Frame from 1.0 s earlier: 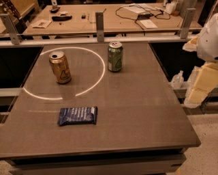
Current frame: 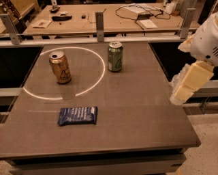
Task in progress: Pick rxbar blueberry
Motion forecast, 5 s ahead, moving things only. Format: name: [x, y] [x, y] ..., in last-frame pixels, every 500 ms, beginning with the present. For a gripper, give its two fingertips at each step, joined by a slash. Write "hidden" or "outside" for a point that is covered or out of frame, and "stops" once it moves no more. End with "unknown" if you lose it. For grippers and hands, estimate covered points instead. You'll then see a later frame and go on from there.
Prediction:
robot gripper: [175, 102]/[179, 48] [155, 98]/[166, 49] [135, 97]/[147, 51] [124, 100]/[134, 53] [114, 102]/[122, 54] [98, 114]/[103, 64] [81, 128]/[85, 76] [75, 135]/[81, 81] [73, 137]/[79, 84] [74, 140]/[77, 86] [74, 141]/[76, 87]

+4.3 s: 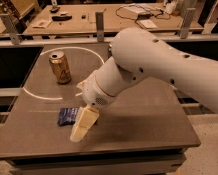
blue RXBAR snack bar: [78, 116] [78, 116] [78, 116] [78, 116] [78, 116] [78, 116] [78, 116] [79, 120] [81, 118] [83, 110] [81, 100]
robot gripper: [74, 139]/[77, 86] [74, 140]/[76, 87] [74, 142]/[76, 88] [75, 143]/[76, 90] [76, 146]/[78, 95] [75, 143]/[76, 99] [72, 137]/[73, 104] [73, 131]/[73, 110] [74, 125]/[75, 109] [75, 117]/[76, 101] [74, 107]/[75, 91]

